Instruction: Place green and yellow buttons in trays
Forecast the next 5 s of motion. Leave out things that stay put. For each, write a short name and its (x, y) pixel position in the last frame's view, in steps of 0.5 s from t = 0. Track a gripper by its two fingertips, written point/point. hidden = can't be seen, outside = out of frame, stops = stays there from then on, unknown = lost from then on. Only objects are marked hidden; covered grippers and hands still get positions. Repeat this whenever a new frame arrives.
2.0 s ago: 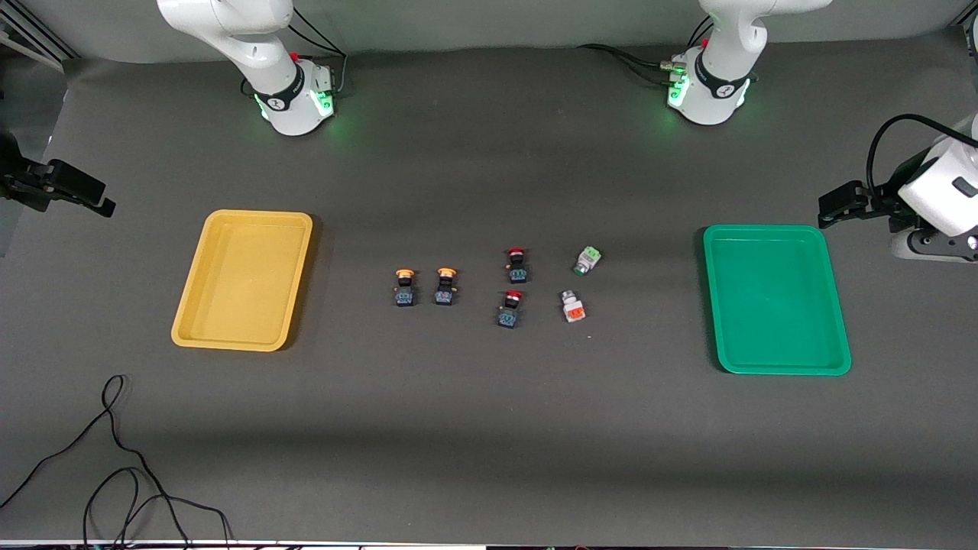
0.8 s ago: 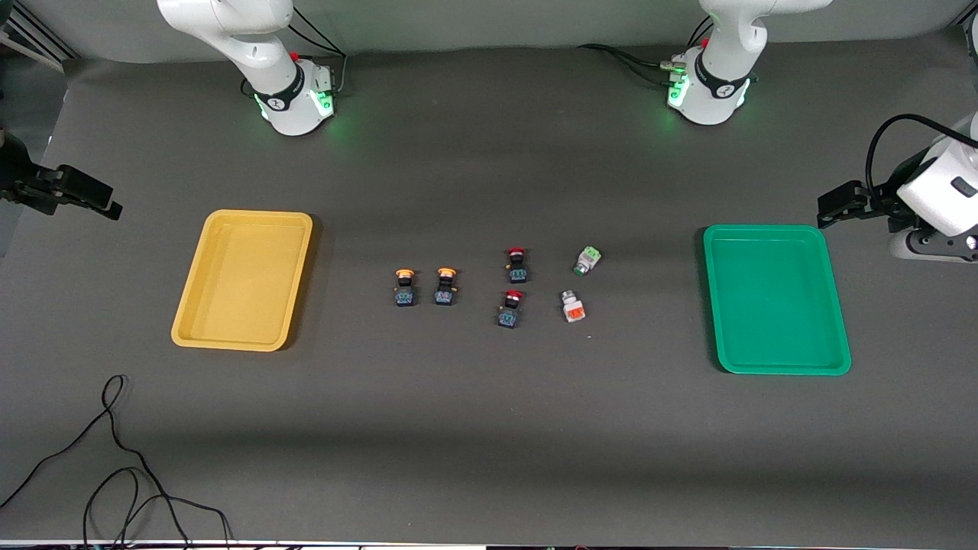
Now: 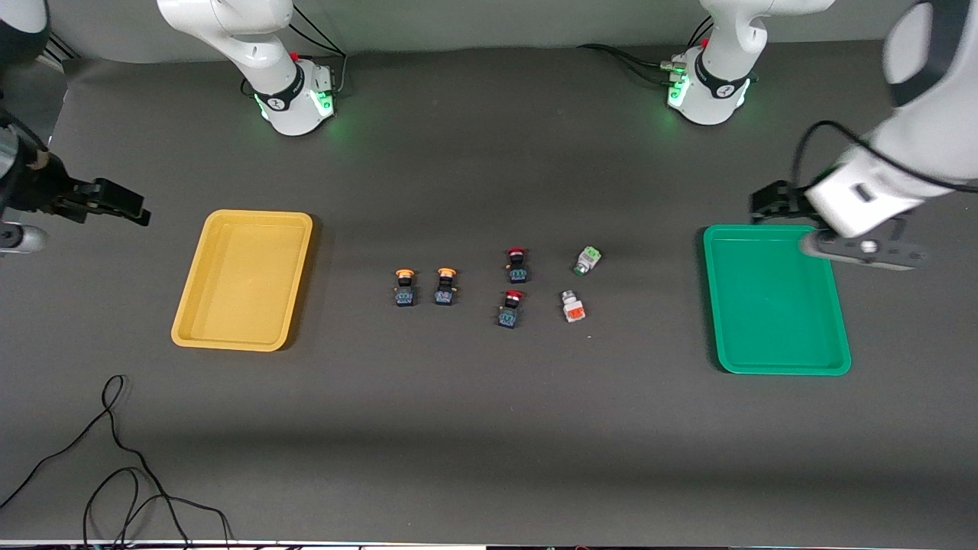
yellow-capped black button: (405, 287) (405, 287) (405, 287) (405, 287) (405, 287) (405, 287) (402, 292) (321, 291) (248, 290) (221, 291) (246, 294)
white button with green block: (587, 260) (587, 260) (587, 260) (587, 260) (587, 260) hidden hidden hidden (754, 265) (784, 288) (746, 302)
robot's left gripper: (760, 219)/(820, 228) (622, 199)/(676, 208) (583, 198)/(632, 207) (577, 224)/(620, 233) (570, 248)/(609, 257) (571, 255)/(606, 263) (581, 259)/(598, 262) (621, 263)/(642, 263) (773, 262)/(795, 260) (768, 296)/(788, 295) (736, 306)/(759, 305)
robot's right gripper: (87, 217)/(145, 220) (197, 242)/(252, 246) (301, 275)/(350, 280) (355, 279)/(396, 281) (374, 285)/(412, 282) (377, 293)/(413, 288) (388, 301)/(405, 298) (337, 298)/(357, 299) (221, 296)/(242, 294) (214, 297)/(233, 295) (244, 300)/(261, 298)

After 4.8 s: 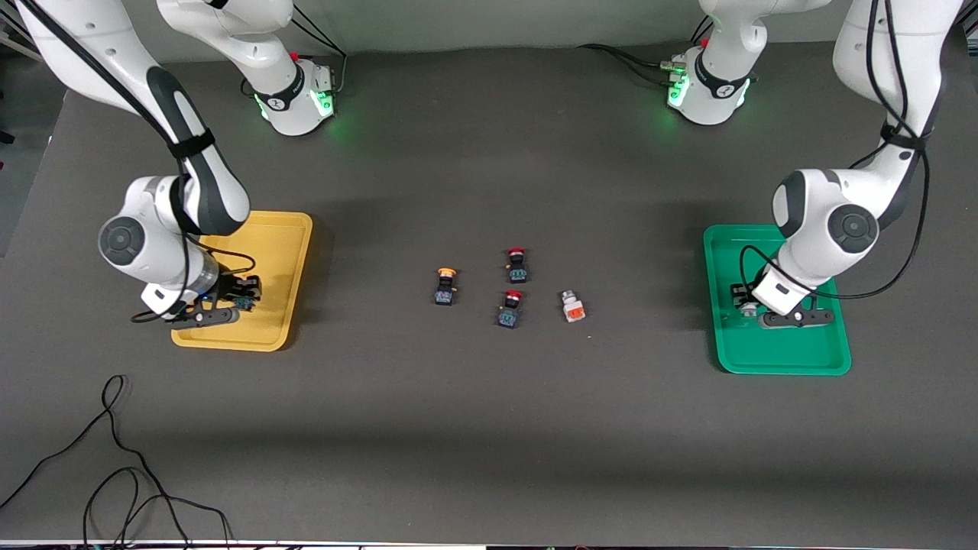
yellow-capped black button: (243, 293) (254, 294) (263, 295) (263, 295) (263, 295) (263, 295) (263, 295) (263, 295) (263, 295) hidden hidden
yellow-capped black button: (445, 286) (445, 286) (445, 286) (445, 286) (445, 286) (445, 286) (445, 286) (445, 286) (442, 295) (372, 289) (282, 285)
white button with orange block: (573, 307) (573, 307) (573, 307) (573, 307) hidden hidden hidden hidden hidden hidden (802, 283)
robot's left gripper: (739, 305)/(757, 304) (742, 311)/(785, 308) (806, 299)/(860, 296) (704, 290)/(758, 288) (598, 290)/(647, 284) (563, 304)/(605, 295) (556, 313)/(594, 304) (565, 314)/(582, 308) (595, 318)/(613, 311) (692, 287)/(713, 282) (822, 286)/(844, 285)
robot's right gripper: (238, 299)/(255, 297) (254, 302)/(270, 300) (235, 302)/(273, 298) (235, 294)/(280, 293) (322, 291)/(367, 296) (390, 300)/(433, 305) (418, 294)/(458, 298) (431, 293)/(464, 296) (436, 299)/(453, 302) (377, 294)/(397, 298) (269, 290)/(291, 293)

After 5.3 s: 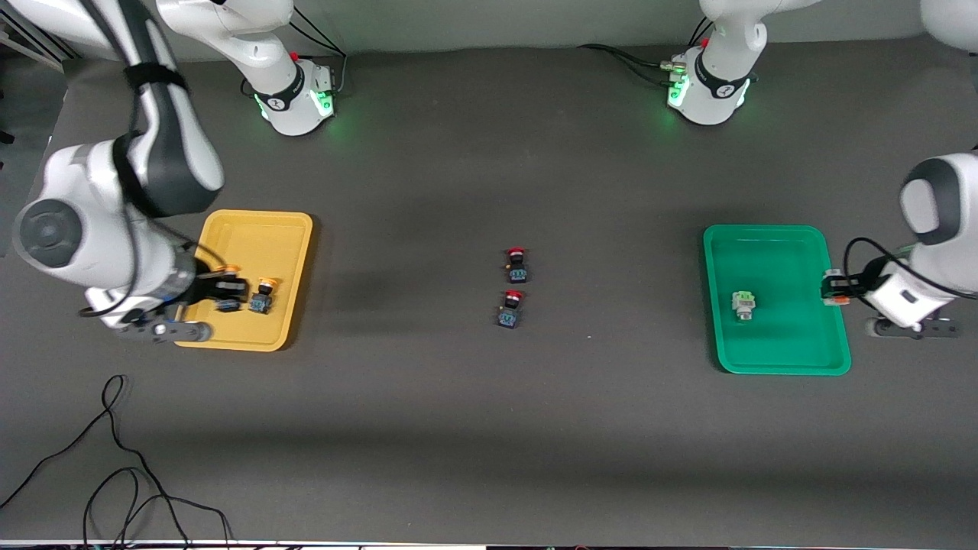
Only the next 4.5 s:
white button with orange block: (834, 287) (798, 291) (787, 292) stops
robot's left gripper: (826, 293)/(846, 293) (783, 294)/(800, 294) (785, 299)/(827, 300) (848, 284)/(901, 286) (853, 255)/(914, 261) (808, 239)/(871, 245) (804, 217)/(867, 222) stops
robot's right gripper: (222, 297)/(244, 298) (191, 307)/(210, 307) (223, 302)/(241, 302) (228, 302)/(245, 303) (228, 302)/(244, 304) (214, 298)/(242, 304) (180, 284)/(221, 289) (139, 248)/(190, 252) (59, 207)/(118, 214) (59, 205)/(119, 212)

